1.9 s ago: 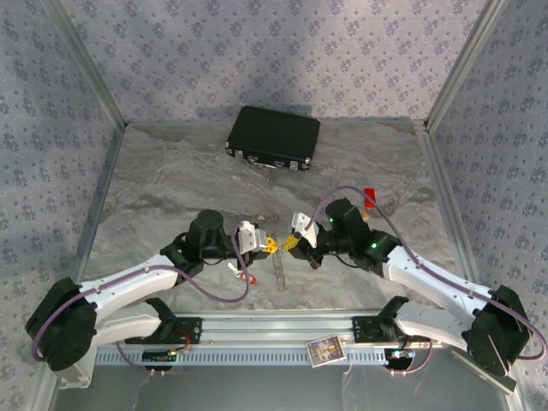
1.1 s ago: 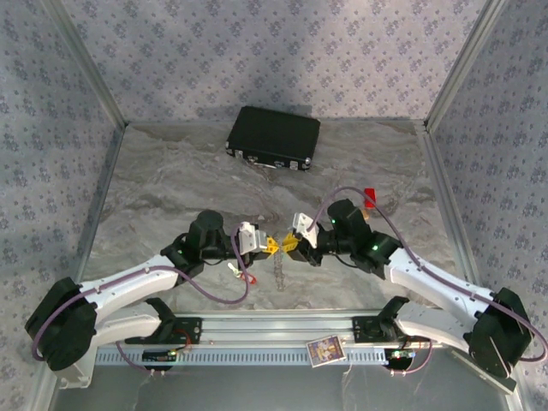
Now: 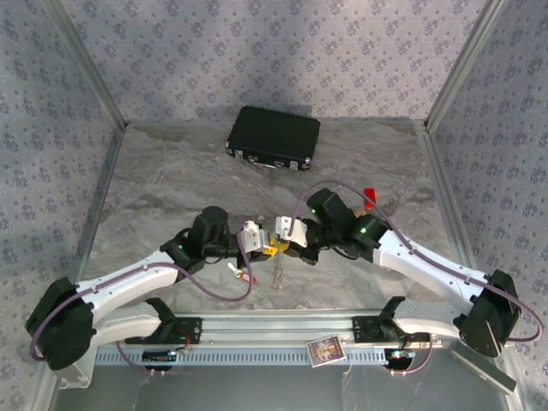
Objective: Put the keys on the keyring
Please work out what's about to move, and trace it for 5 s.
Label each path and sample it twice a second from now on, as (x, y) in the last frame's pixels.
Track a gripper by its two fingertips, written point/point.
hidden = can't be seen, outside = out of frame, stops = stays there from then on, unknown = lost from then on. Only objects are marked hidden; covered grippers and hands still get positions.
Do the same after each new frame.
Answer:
robot's right gripper: (281, 248)/(281, 248) (284, 251)/(286, 243) (282, 246)/(282, 243) (283, 245)/(283, 245) (282, 247)/(283, 241) (286, 250)/(288, 240) (287, 247)/(287, 246) (286, 251)/(288, 243) (283, 253)/(285, 245) stops

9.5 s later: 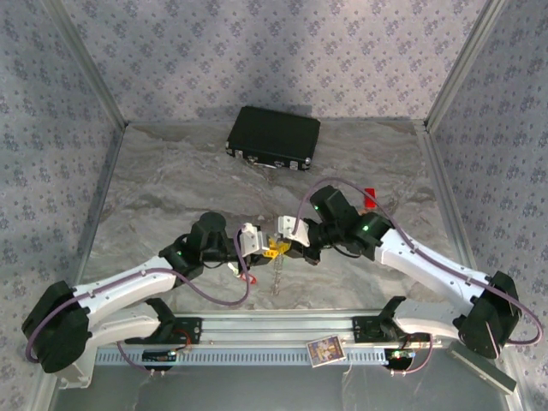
metal keyring disc: (279, 264) (277, 264) (274, 264) (274, 264) (282, 261) (282, 260) (281, 260) (280, 259) (288, 258) (255, 232) (256, 234)
robot's left gripper: (278, 248)/(278, 252) (278, 250)/(278, 250) (279, 249)/(279, 249) (278, 253)/(278, 253) (279, 250)/(279, 250) (279, 248)/(279, 248) (279, 246)/(279, 246) (279, 245)/(279, 245) (274, 233)/(277, 246) (208, 197)/(229, 211) (175, 201)/(203, 204)
robot's right gripper: (280, 250)/(280, 250) (289, 254)/(290, 244) (286, 250)/(287, 246) (281, 252)/(281, 252) (288, 259)/(291, 247) (280, 259)/(283, 246) (282, 253)/(282, 252) (288, 245)/(288, 245) (293, 238)/(294, 238) (254, 213)/(254, 213) (280, 227)/(280, 227)

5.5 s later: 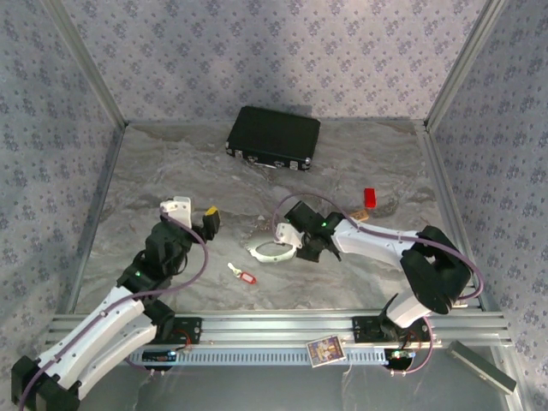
key with green tag: hidden hidden hidden (312, 254) (312, 254) (312, 254) (312, 255) (312, 255) (310, 255) (306, 257) (298, 259)
robot's left gripper: (185, 205)/(213, 208) (196, 203)/(224, 207) (211, 204)/(236, 210) (218, 202)/(242, 210) (218, 204)/(243, 212) (220, 203)/(244, 212) (219, 203)/(243, 212) (221, 205)/(245, 214) stops
robot's right gripper: (304, 245)/(304, 245) (309, 259)/(311, 251) (301, 235)/(309, 229) (301, 227)/(308, 223) (296, 237)/(303, 230) (297, 246)/(305, 239) (301, 240)/(309, 233) (301, 251)/(309, 247) (299, 250)/(305, 247) stops

